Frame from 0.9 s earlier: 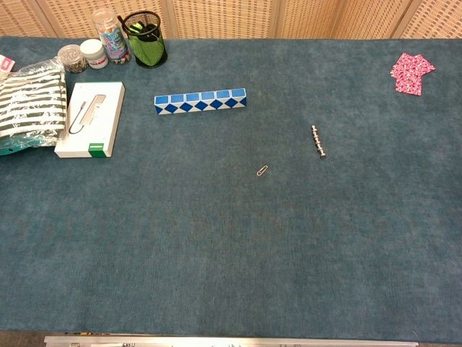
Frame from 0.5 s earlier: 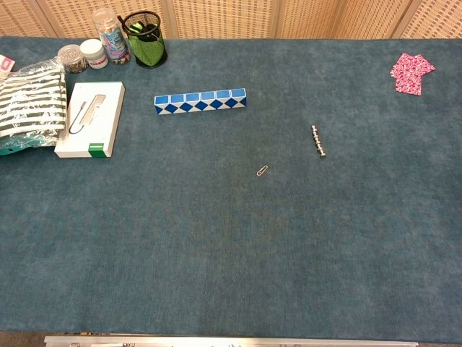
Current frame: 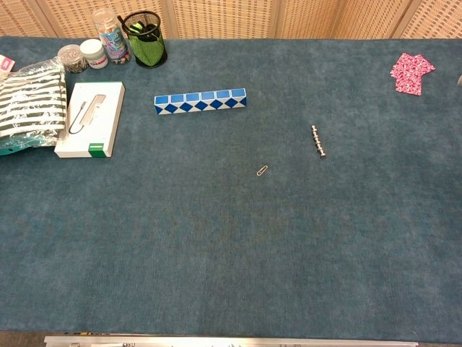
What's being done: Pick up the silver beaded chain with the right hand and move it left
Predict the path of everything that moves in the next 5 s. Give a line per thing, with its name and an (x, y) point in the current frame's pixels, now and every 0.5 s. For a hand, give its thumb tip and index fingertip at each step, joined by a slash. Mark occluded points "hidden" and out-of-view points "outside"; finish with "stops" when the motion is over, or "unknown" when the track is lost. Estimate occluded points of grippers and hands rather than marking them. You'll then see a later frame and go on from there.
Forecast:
silver beaded chain: (318, 141) (318, 141) (318, 141) (318, 141) (318, 141) (318, 141) (316, 143) (305, 147) stops
right robot hand: (461, 81)/(460, 85) (432, 88)/(396, 100) (381, 100)/(355, 111) (353, 110)/(335, 121) (345, 116)/(331, 127) (336, 118)/(323, 129) (321, 126)/(311, 136) (306, 133)/(293, 142) (306, 132)/(289, 114) (312, 142)/(293, 111) (309, 145)/(299, 130)

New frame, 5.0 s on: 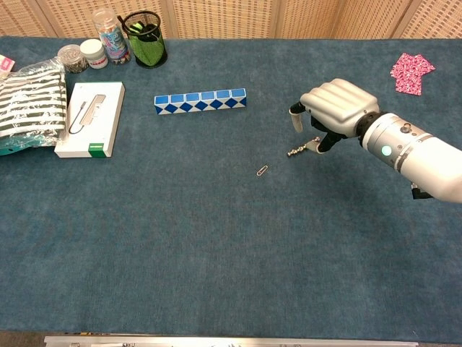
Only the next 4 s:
silver beaded chain: (304, 147) (304, 147) (304, 147) (304, 147) (304, 147) (305, 147) (295, 152) (282, 158) (272, 163)
right robot hand: (308, 145)/(300, 131) (308, 153)/(300, 140) (300, 157)/(292, 145) (294, 154)/(291, 148) (295, 155)/(291, 149) (297, 157)/(293, 150) (286, 160)/(283, 153) (273, 164)/(270, 156) (263, 168)/(260, 158)

